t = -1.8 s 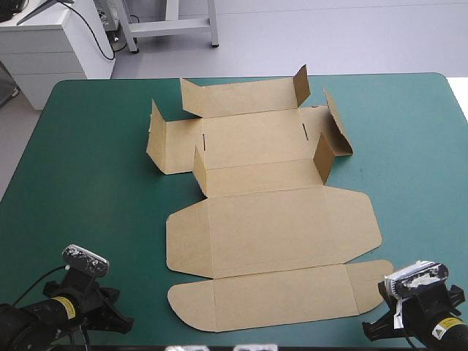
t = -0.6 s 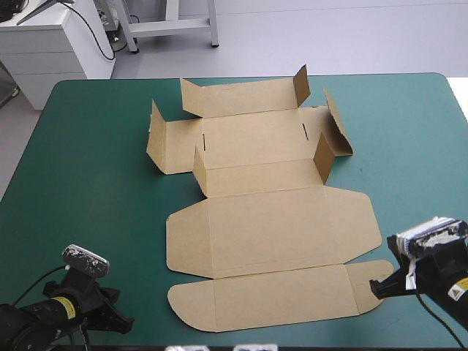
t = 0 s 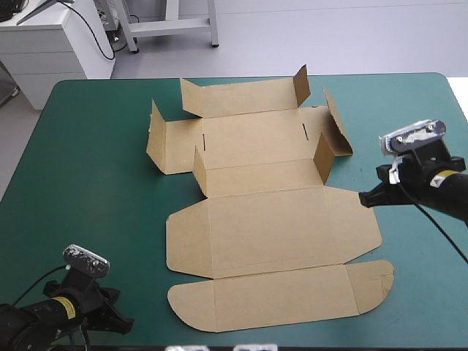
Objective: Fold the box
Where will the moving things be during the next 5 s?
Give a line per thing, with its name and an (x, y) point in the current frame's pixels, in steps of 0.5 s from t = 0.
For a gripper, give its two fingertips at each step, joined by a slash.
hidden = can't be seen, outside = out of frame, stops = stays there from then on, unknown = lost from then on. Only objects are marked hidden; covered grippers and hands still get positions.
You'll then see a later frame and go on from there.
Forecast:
right gripper: (377, 170)/(380, 167) (359, 132)/(362, 129) (339, 128)/(349, 122) (323, 125)/(341, 118) (325, 130)/(347, 121) (328, 133)/(346, 125) (342, 127)/(346, 125) (325, 115)/(328, 113) (303, 106)/(305, 103) (274, 113)/(276, 110) (246, 120)/(246, 117)

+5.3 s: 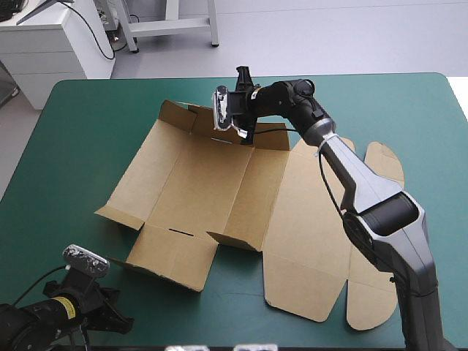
brown cardboard box: (260, 210) (249, 203) (247, 205) (247, 202) stops
right gripper: (231, 124)/(231, 120) (211, 140)/(210, 136) (203, 150)/(201, 139) (205, 149)/(206, 122) (225, 139)/(233, 109) (274, 118)/(287, 101) (333, 95)/(347, 84) (391, 73)/(397, 68) (414, 112)/(418, 109) (406, 206)/(409, 203) (401, 248)/(404, 245)

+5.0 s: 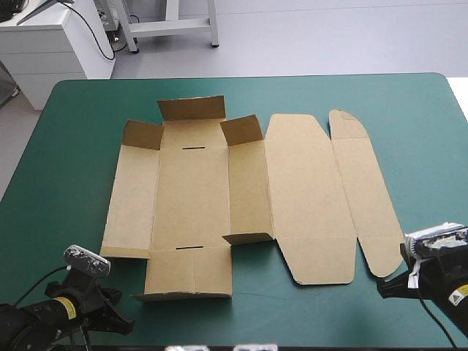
left gripper: (116, 292)/(120, 295) (108, 283)/(111, 285) (105, 243)/(109, 246) (127, 210)/(130, 212) (111, 204)/(113, 207) (97, 203)/(98, 206) (82, 201)/(83, 205) (104, 205)/(102, 211) (134, 212)/(127, 221) (137, 214)/(135, 218) (143, 194)/(141, 198)

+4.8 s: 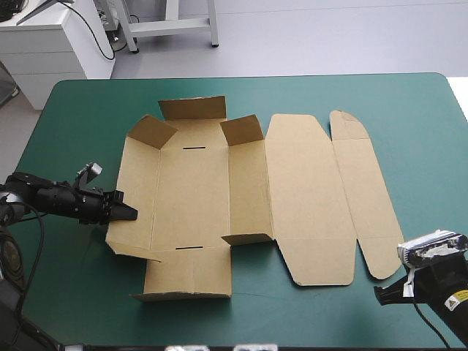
brown cardboard box: (248, 199) (262, 189) (261, 194) (250, 208) (238, 221) (231, 224) (224, 226) (219, 227) stops
left gripper: (137, 214)/(135, 217) (151, 168)/(150, 172) (165, 149)/(164, 153) (179, 146)/(179, 149) (193, 142)/(194, 146) (189, 142)/(192, 158) (182, 141)/(188, 172) (177, 141)/(184, 183) (178, 143)/(185, 184) (180, 143)/(187, 184) (182, 142)/(188, 184)
right gripper: (400, 252)/(404, 249) (400, 252)/(404, 249) (400, 251)/(403, 248) (399, 250)/(403, 247) (399, 249)/(402, 247) (388, 224)/(391, 220) (376, 195)/(378, 191) (353, 162)/(355, 157) (306, 118)/(308, 114) (295, 105)/(297, 102) (294, 112)/(296, 109)

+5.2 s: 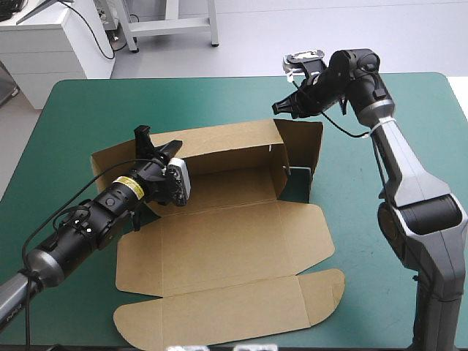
brown cardboard box: (220, 230) (219, 230) (217, 230) (215, 231) (214, 231) (213, 232) (213, 232) (214, 233) (215, 237) (216, 240) (232, 250)
left gripper: (181, 143)/(188, 184) (180, 143)/(187, 184) (180, 143)/(187, 184) (180, 145)/(187, 185) (178, 147)/(186, 187) (177, 150)/(184, 190) (177, 151)/(184, 190) (177, 152)/(185, 192) (177, 152)/(186, 194) (178, 153)/(188, 196) (185, 172)/(191, 214)
right gripper: (294, 117)/(297, 114) (307, 128)/(310, 125) (301, 139)/(303, 136) (294, 157)/(296, 154) (285, 169)/(287, 165) (275, 180)/(282, 172) (261, 183)/(282, 165) (256, 182)/(279, 163) (260, 177)/(274, 164) (263, 172)/(269, 166) (262, 172)/(267, 167)

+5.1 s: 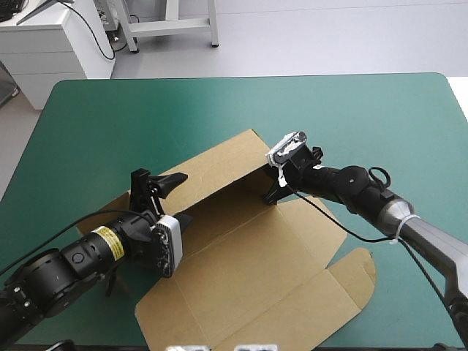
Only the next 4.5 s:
brown cardboard box: (235, 253) (235, 253) (235, 253) (235, 253) (249, 252) (271, 247) (273, 243) (266, 239) (261, 237) (261, 237)
left gripper: (186, 176)/(192, 218) (215, 221)/(215, 230) (149, 178)/(149, 185) (80, 134)/(82, 138) (48, 113)/(50, 116) (48, 112)/(50, 115) (49, 111)/(51, 114) (52, 111)/(54, 114) stops
right gripper: (262, 172)/(266, 167) (262, 172)/(266, 167) (262, 172)/(266, 167) (262, 172)/(266, 167) (277, 169)/(282, 165) (310, 164)/(315, 160) (316, 159)/(324, 154) (304, 153)/(320, 147) (299, 143)/(316, 137) (304, 145)/(318, 143)

